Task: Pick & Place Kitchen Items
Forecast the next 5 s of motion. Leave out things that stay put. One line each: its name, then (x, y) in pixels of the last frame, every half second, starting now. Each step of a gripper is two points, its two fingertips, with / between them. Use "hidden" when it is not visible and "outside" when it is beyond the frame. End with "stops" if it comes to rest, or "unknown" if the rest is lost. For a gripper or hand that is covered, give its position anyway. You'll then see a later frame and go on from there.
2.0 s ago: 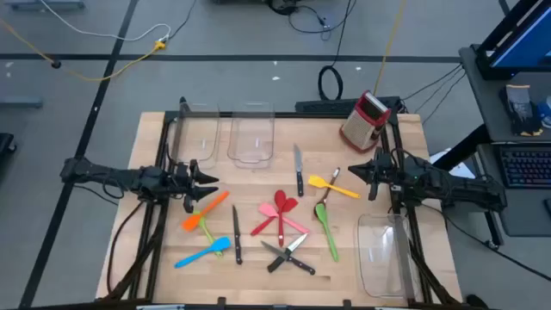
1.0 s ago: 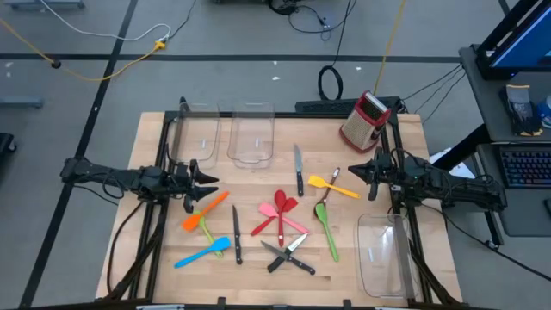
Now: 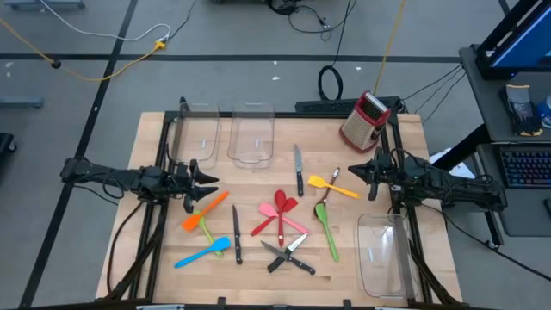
robot's left gripper: (219, 181)/(219, 189) (219, 181)/(219, 189) (219, 181)/(219, 189) (217, 177)/(215, 184) (220, 177)/(221, 184) (212, 195)/(216, 202) (211, 196)/(216, 202) (211, 196)/(216, 203) (206, 192)/(218, 206) (203, 205)/(219, 214) (205, 197)/(218, 210)

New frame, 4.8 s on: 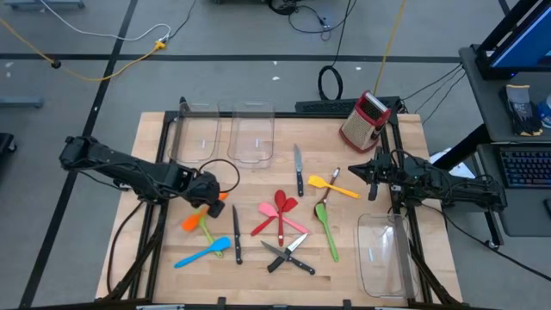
orange silicone spoon: (203, 213) (203, 213) (203, 213) (203, 213) (203, 209) (197, 203) (213, 206) (242, 213) (271, 220) (279, 219) (282, 216)
robot's left gripper: (204, 201)/(220, 211) (202, 198)/(215, 212) (202, 196)/(214, 211) (202, 200)/(211, 213) (207, 204)/(208, 205) (199, 201)/(199, 201) (222, 201)/(222, 201) (259, 201)/(259, 201) (284, 213)/(284, 213) (289, 207)/(289, 207) (289, 205)/(289, 205)
robot's right gripper: (348, 168)/(348, 168) (348, 168)/(348, 168) (348, 166)/(348, 166) (350, 162)/(350, 162) (350, 162)/(350, 162) (351, 161)/(351, 161) (354, 155)/(354, 155) (349, 164)/(349, 164) (347, 179)/(347, 179) (318, 205)/(318, 204) (304, 201)/(304, 191)

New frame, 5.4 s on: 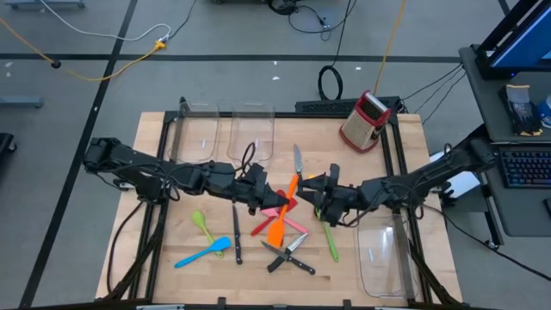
orange silicone spoon: (283, 214) (284, 212) (284, 212) (285, 212) (285, 212) (299, 212) (317, 213) (335, 214) (360, 234) (378, 247) (387, 248)
robot's left gripper: (290, 202)/(290, 202) (290, 201)/(290, 201) (290, 201)/(290, 201) (290, 197)/(290, 196) (290, 186)/(293, 185) (276, 156)/(280, 161) (269, 151)/(273, 161) (265, 155)/(269, 167) stops
robot's right gripper: (296, 193)/(297, 184) (288, 191)/(289, 183) (286, 187)/(287, 184) (287, 188)/(287, 186) (288, 190)/(288, 188) (300, 197)/(300, 195) (323, 209)/(323, 208) (348, 239)/(348, 239) (381, 264)/(382, 264) (391, 268)/(392, 268) (403, 269)/(404, 268)

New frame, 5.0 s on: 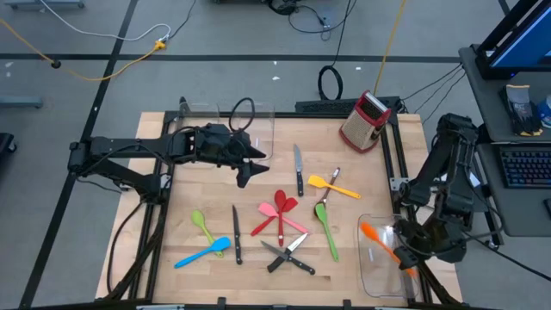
orange silicone spoon: (387, 248) (392, 244) (391, 247) (386, 250) (383, 255) (381, 259) stops
robot's right gripper: (403, 269)/(404, 268) (407, 262)/(408, 261) (403, 265)/(405, 264) (396, 264)/(398, 262) (392, 268)/(394, 267) (391, 268)/(395, 265) (386, 267)/(393, 263) (373, 254)/(373, 254) (355, 209)/(355, 209) (346, 192)/(346, 192) (340, 189)/(340, 189)

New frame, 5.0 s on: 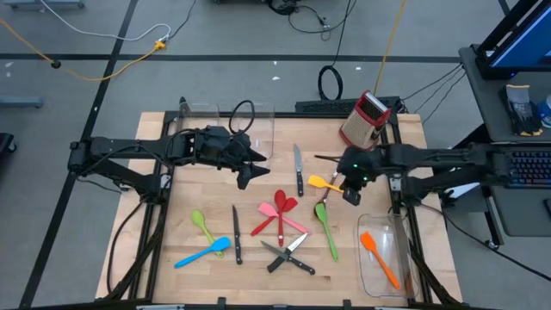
robot's right gripper: (340, 189)/(340, 189) (337, 190)/(337, 188) (333, 188)/(337, 181) (335, 191)/(338, 183) (335, 193)/(338, 186) (338, 192)/(340, 187) (343, 193)/(343, 192) (341, 190)/(341, 189) (339, 183)/(339, 182) (336, 182)/(336, 181) (324, 184)/(324, 183)

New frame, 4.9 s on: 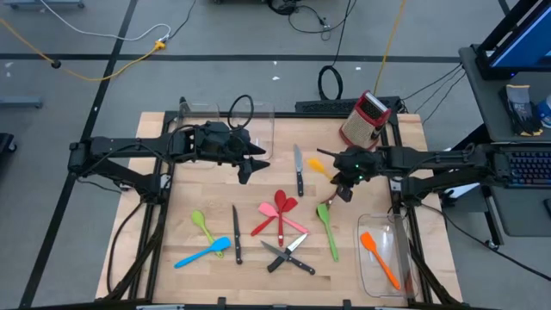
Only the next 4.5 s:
yellow silicone spatula: (329, 177) (313, 187) (323, 195) (340, 190) (336, 190) (331, 190) (327, 191) (322, 197) (331, 201) (344, 204)
robot's right gripper: (330, 182)/(331, 182) (317, 195)/(316, 194) (326, 204)/(326, 203) (339, 200)/(337, 199) (345, 207)/(343, 206) (335, 200)/(334, 199) (331, 199)/(331, 199) (326, 204)/(325, 204) (332, 213)/(332, 213) (349, 207)/(349, 207)

